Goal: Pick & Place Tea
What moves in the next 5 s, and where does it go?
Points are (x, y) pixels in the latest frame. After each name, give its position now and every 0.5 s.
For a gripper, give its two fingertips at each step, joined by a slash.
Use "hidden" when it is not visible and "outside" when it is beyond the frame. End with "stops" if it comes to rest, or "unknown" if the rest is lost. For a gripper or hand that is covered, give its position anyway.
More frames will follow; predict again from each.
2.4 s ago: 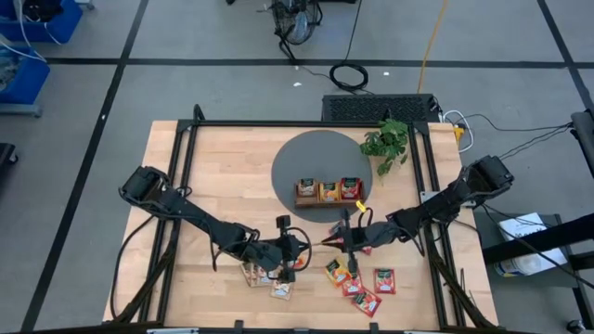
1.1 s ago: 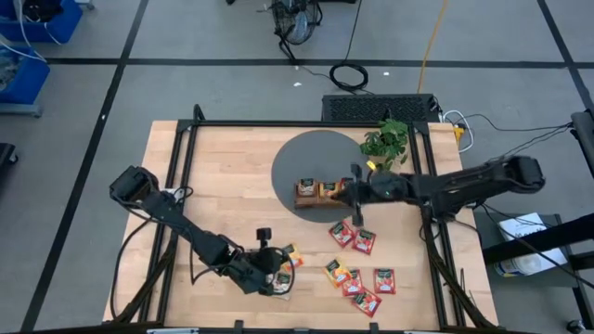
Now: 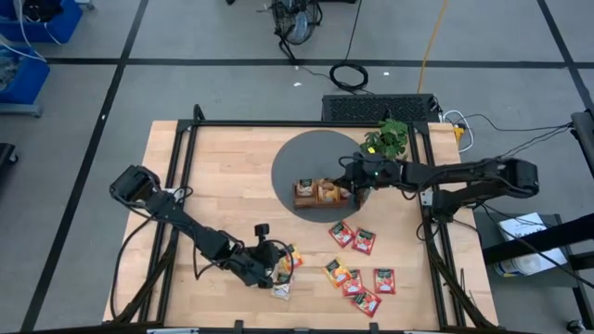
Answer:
robot's left gripper: (287, 252)/(287, 253) (290, 254)/(290, 255) (290, 254)/(290, 256) (290, 254)/(290, 256) (291, 251)/(291, 253) (292, 250)/(292, 252) (293, 246)/(293, 248) (294, 247)/(294, 249) (293, 247)/(293, 249) (291, 252)/(291, 254) (269, 285)/(269, 287)
robot's right gripper: (331, 180)/(331, 180) (334, 184)/(334, 184) (331, 186)/(331, 186) (332, 188)/(332, 188) (332, 188)/(332, 188) (333, 190)/(333, 190) (333, 188)/(333, 188) (329, 189)/(329, 186) (326, 179)/(327, 173) (322, 191)/(323, 185) (308, 243)/(307, 237)

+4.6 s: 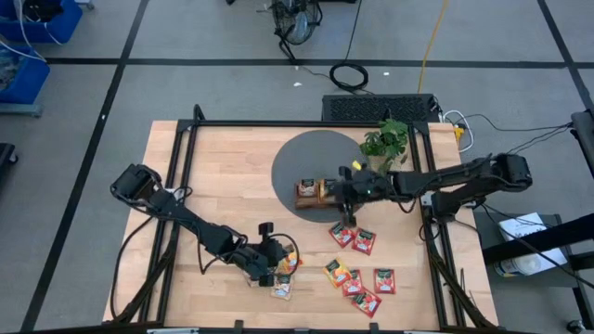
grey tea bag: hidden (266, 274) (267, 273) (269, 272) (270, 270) (270, 268) (271, 265) (272, 263) (278, 254) (291, 216) (306, 190)
yellow tea bag: (291, 258) (291, 258) (290, 258) (290, 258) (290, 258) (290, 257) (291, 256) hidden hidden (298, 244) (298, 244)
robot's left gripper: (289, 254)/(289, 256) (266, 290)/(266, 292) (264, 293)/(264, 295) (266, 286)/(266, 288) (266, 281)/(266, 283) (267, 278)/(268, 280) stops
robot's right gripper: (322, 202)/(322, 196) (303, 245)/(302, 240) (278, 259)/(275, 253) (277, 261)/(274, 251) (279, 260)/(276, 251) (279, 261)/(276, 252) (277, 266)/(274, 257) (277, 263)/(275, 259) (279, 251)/(279, 251) (296, 213)/(296, 213) (308, 182)/(308, 182)

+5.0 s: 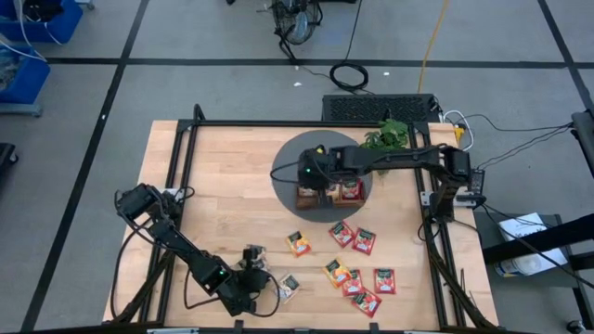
robot's left gripper: (270, 277)/(270, 279) (270, 277)/(270, 279) (271, 278)/(271, 280) (271, 279)/(271, 281) (274, 281)/(274, 283) (300, 259)/(300, 261) (304, 265)/(304, 267) (305, 267)/(305, 269) (306, 268)/(305, 270) (306, 269)/(305, 271) (310, 263)/(310, 265)
robot's right gripper: (308, 182)/(308, 182) (307, 186)/(307, 186) (307, 187)/(307, 186) (307, 183)/(307, 175) (316, 220)/(314, 212) (333, 248)/(333, 248) (333, 246)/(333, 245) (333, 241)/(333, 241) (334, 244)/(334, 244) (344, 239)/(344, 239) (344, 242)/(344, 242)

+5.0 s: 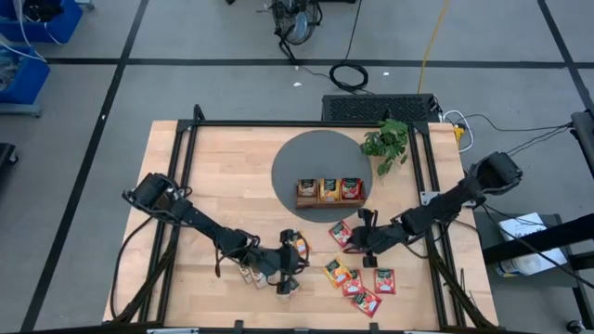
red tea bag: (342, 234) (340, 236) (337, 239) (335, 242) (332, 245) stops
robot's left gripper: (310, 263)/(310, 265) (311, 257)/(311, 259) (308, 252)/(308, 254) (306, 249)/(306, 251) (320, 258)/(320, 260) (319, 246)/(321, 256) (318, 244)/(321, 258) (317, 236)/(324, 250) (318, 232)/(326, 246) stops
robot's right gripper: (344, 242)/(344, 242) (341, 241)/(341, 241) (340, 244)/(340, 244) (333, 253)/(333, 253) (330, 256)/(330, 256) (337, 249)/(337, 249) (339, 248)/(339, 248) (340, 249)/(340, 249) (346, 248)/(346, 248) (341, 251)/(341, 251) (338, 252)/(338, 252)

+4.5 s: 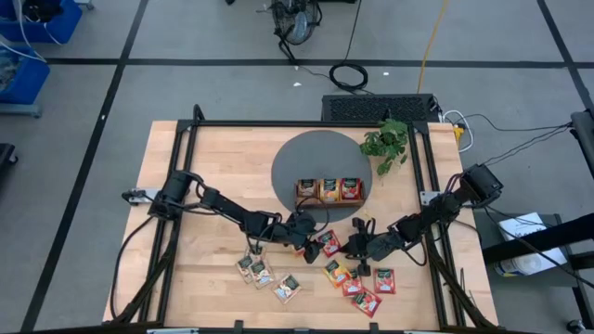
red tea bag: (329, 243) (328, 243) (328, 243) (328, 243) (324, 245) (318, 247) (313, 250) (316, 252) (318, 255) stops
robot's left gripper: (318, 232)/(326, 245) (319, 232)/(326, 245) (319, 234)/(326, 246) (319, 234)/(326, 247) (320, 237)/(326, 249) (318, 240)/(323, 252) (309, 242)/(313, 253) (313, 251)/(313, 252) (315, 252)/(315, 252) stops
robot's right gripper: (341, 251)/(341, 251) (338, 252)/(338, 252) (337, 250)/(337, 250) (336, 251)/(336, 251) (333, 251)/(333, 251) (333, 253)/(333, 253) (333, 253)/(333, 253) (331, 251)/(331, 251) (337, 255)/(336, 251) (328, 257)/(326, 242) (322, 255)/(320, 245)

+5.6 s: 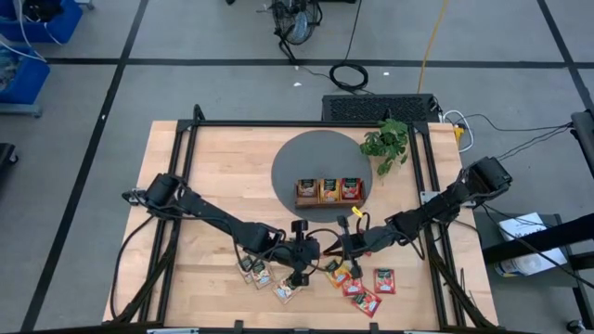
red tea bag: (324, 253) (323, 252) (324, 253) (322, 254) (323, 254) (323, 253) (324, 253) (333, 235) (347, 211) (349, 202) (351, 193)
robot's left gripper: (320, 251)/(320, 252) (316, 248)/(316, 258) (316, 251)/(316, 255) (314, 252)/(314, 252) (316, 250)/(316, 250) (316, 249)/(316, 249) (316, 249)/(316, 249) (304, 249)/(304, 259) (299, 265)/(298, 276) (300, 263)/(299, 274) (302, 260)/(301, 271)
robot's right gripper: (322, 254)/(322, 254) (323, 252)/(323, 252) (324, 254)/(324, 254) (326, 255)/(326, 252) (325, 258)/(323, 247) (322, 254)/(321, 248) (322, 252)/(322, 252) (328, 243)/(328, 243) (351, 201)/(351, 201) (354, 186)/(354, 186) (354, 187)/(354, 187)

